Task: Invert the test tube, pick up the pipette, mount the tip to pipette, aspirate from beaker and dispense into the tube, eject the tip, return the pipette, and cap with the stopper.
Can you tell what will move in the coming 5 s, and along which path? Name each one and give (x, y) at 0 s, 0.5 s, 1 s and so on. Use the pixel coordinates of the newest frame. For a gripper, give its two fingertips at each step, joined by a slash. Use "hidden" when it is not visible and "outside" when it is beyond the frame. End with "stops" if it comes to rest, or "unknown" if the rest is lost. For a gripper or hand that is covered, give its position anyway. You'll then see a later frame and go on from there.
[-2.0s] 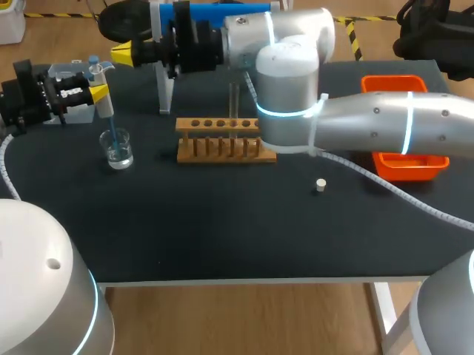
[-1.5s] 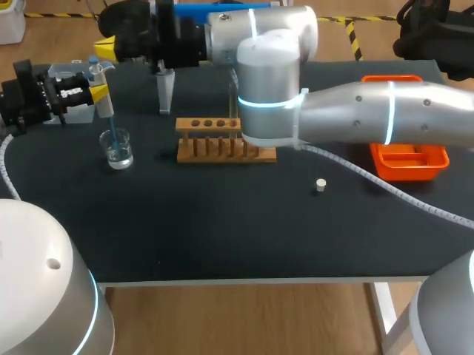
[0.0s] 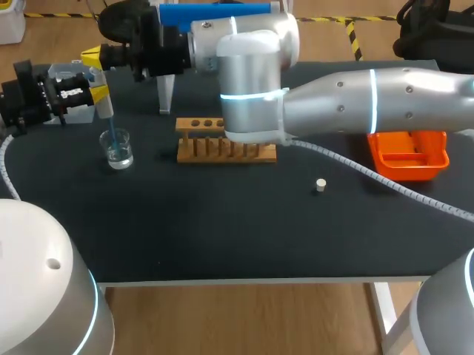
robot's right gripper: (79, 59)/(79, 59) (80, 63)/(80, 63) (82, 71)/(82, 71) (78, 61)/(78, 61) (92, 46)/(94, 26) (154, 60)/(157, 28) (216, 70)/(217, 40) (249, 93)/(248, 65) (248, 105)/(246, 78) (240, 109)/(238, 82) (231, 114)/(229, 87)

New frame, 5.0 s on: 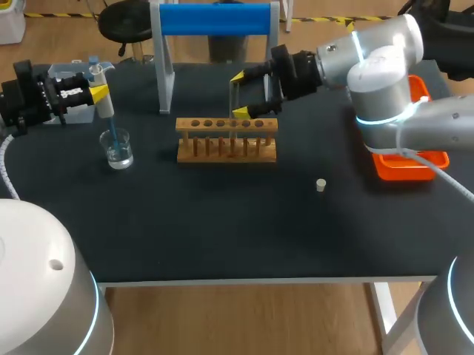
white pipette with blue tip: (104, 100) (104, 100) (104, 100) (104, 100) (104, 100) (104, 100) (104, 100) (103, 95) (103, 87) (107, 65) (137, 40)
robot's left gripper: (104, 78)/(107, 85) (104, 78)/(107, 85) (104, 78)/(107, 85) (104, 78)/(107, 85) (104, 78)/(107, 85) (104, 78)/(107, 85) (104, 78)/(107, 85) (104, 77)/(107, 84) (104, 67)/(108, 74) (107, 42)/(110, 50) (134, 5)/(137, 13)
robot's right gripper: (231, 114)/(229, 87) (224, 116)/(223, 89) (222, 117)/(223, 90) (222, 121)/(223, 93) stops

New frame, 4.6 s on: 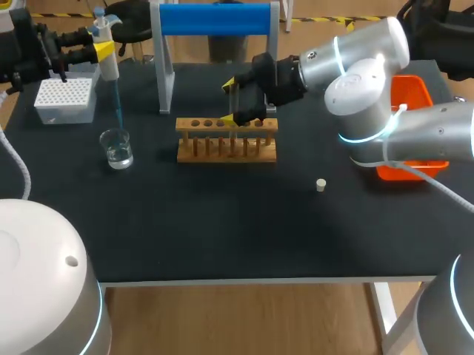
white pipette with blue tip: (108, 60) (144, 34) (180, 9) (213, 5) (228, 6) stops
robot's left gripper: (109, 35)/(113, 43) outside/(145, 7) outside outside outside outside outside outside outside outside outside

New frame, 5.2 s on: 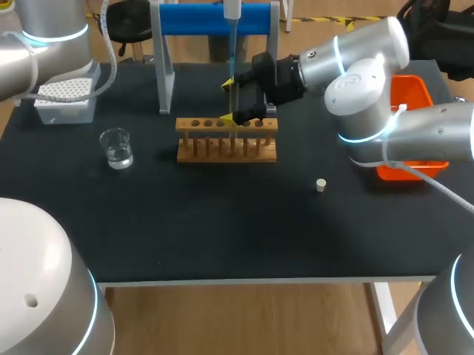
white pipette with blue tip: (233, 6) (234, 8) (237, 11) (235, 14) (233, 16) (230, 15) (232, 13) (235, 13) (232, 16) (231, 19) (231, 23)

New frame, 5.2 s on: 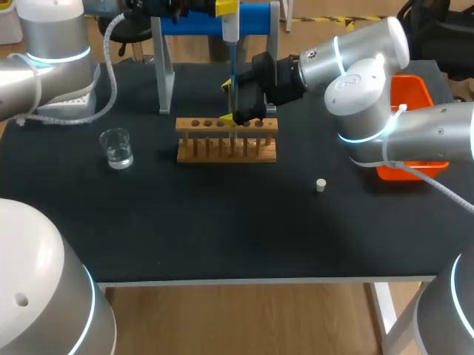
white pipette with blue tip: (231, 24) (233, 29) (233, 31) (234, 34) (234, 36) (233, 39) stops
robot's left gripper: outside/(238, 2) outside/(240, 7) (242, 3)/(240, 11) (243, 6)/(241, 14) (244, 9)/(242, 17) (243, 13)/(241, 20) stops

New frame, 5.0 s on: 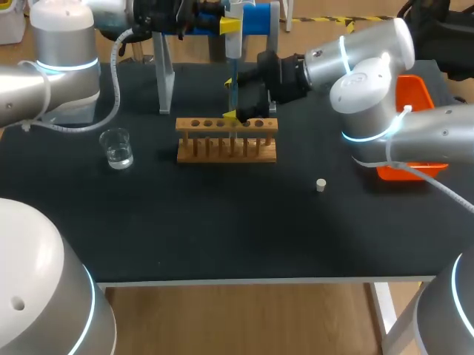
robot's right gripper: (222, 117)/(223, 89) (243, 101)/(245, 73) (273, 67)/(274, 39) (295, 25)/outside outside outside outside outside outside outside outside

